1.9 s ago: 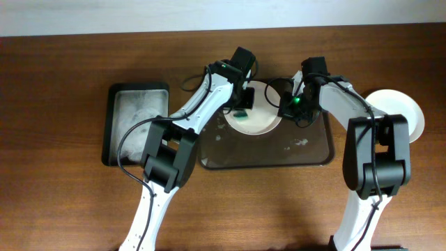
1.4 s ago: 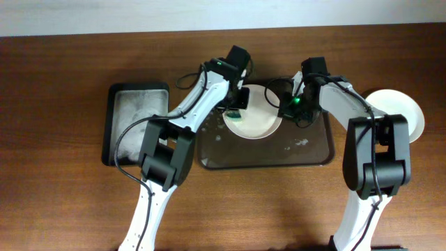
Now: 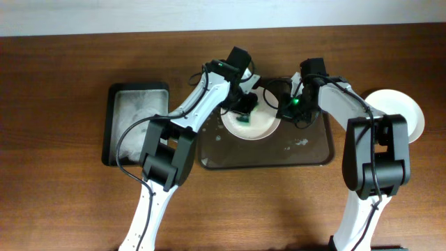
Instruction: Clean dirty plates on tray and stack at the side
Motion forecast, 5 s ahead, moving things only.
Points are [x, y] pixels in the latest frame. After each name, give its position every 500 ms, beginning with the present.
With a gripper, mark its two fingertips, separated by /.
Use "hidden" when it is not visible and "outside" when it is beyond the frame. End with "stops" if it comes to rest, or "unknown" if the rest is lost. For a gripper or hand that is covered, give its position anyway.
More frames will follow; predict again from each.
green and yellow sponge: [247, 112] [236, 113] [233, 111] [234, 107] [233, 116] [250, 116] [234, 100] [228, 116] [235, 100] [231, 109] [232, 107]
robot's left gripper: [251, 112]/[251, 112] [232, 104]/[232, 104] [255, 126]/[255, 126] [244, 106]/[244, 106] [236, 120]/[236, 120] [253, 118]/[253, 118] [234, 100]/[234, 100] [227, 120]/[227, 120] [237, 99]/[237, 99] [232, 111]/[232, 111] [244, 123]/[244, 123]

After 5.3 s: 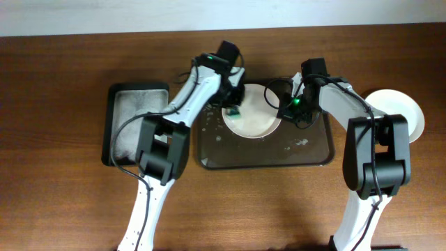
pale pink plate: [252, 111] [251, 113] [251, 112] [251, 112] hidden hidden hidden hidden hidden [347, 93] [413, 101]
green and yellow sponge: [233, 107] [239, 116] [224, 93] [197, 67] [184, 72] [175, 83] [167, 94] stops
robot's left gripper: [236, 106]/[236, 106] [238, 119]/[238, 119] [231, 100]/[231, 100] [200, 62]/[200, 62] [165, 96]/[165, 96] [166, 91]/[166, 91] stops
robot's right gripper: [278, 117]/[278, 117] [278, 117]/[278, 117] [278, 117]/[278, 117] [278, 117]/[278, 117] [286, 121]/[286, 121] [335, 94]/[335, 94] [326, 94]/[327, 94] [341, 88]/[341, 88] [331, 92]/[331, 92] [379, 106]/[379, 106] [440, 130]/[440, 130]

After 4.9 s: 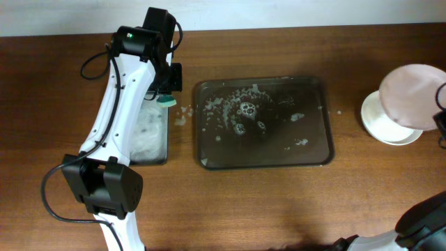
pale pink plate: [416, 97] [401, 119] [395, 114] stops
green and yellow sponge: [167, 94] [167, 94] [167, 94] [159, 104] [119, 109] [125, 120] [130, 129] stops
robot's left gripper: [166, 91]/[166, 91] [167, 91]/[167, 91] [167, 91]/[167, 91] [157, 102]/[157, 102] [118, 107]/[118, 107] [117, 119]/[150, 113] [97, 104]/[139, 98] [75, 147]/[127, 147] [60, 121]/[119, 128] [99, 150]/[142, 154] [104, 152]/[146, 156]
robot's right gripper: [441, 125]/[442, 125] [422, 142]/[422, 142] [412, 133]/[416, 139] [423, 96]/[439, 114] [357, 77]/[384, 89] [351, 79]/[384, 93] stops

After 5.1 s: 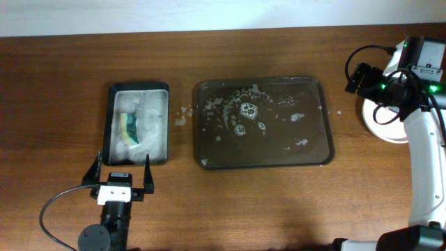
robot's left gripper: [104, 152]/[145, 155] [105, 150]/[146, 154] [114, 157]/[152, 161] stops
robot's right gripper: [351, 79]/[385, 93] [351, 79]/[385, 93] [351, 79]/[385, 94] [351, 79]/[385, 93] [351, 79]/[385, 94] [351, 79]/[385, 94] [336, 70]/[377, 77] [318, 144]/[353, 146] [315, 151]/[348, 151] stops

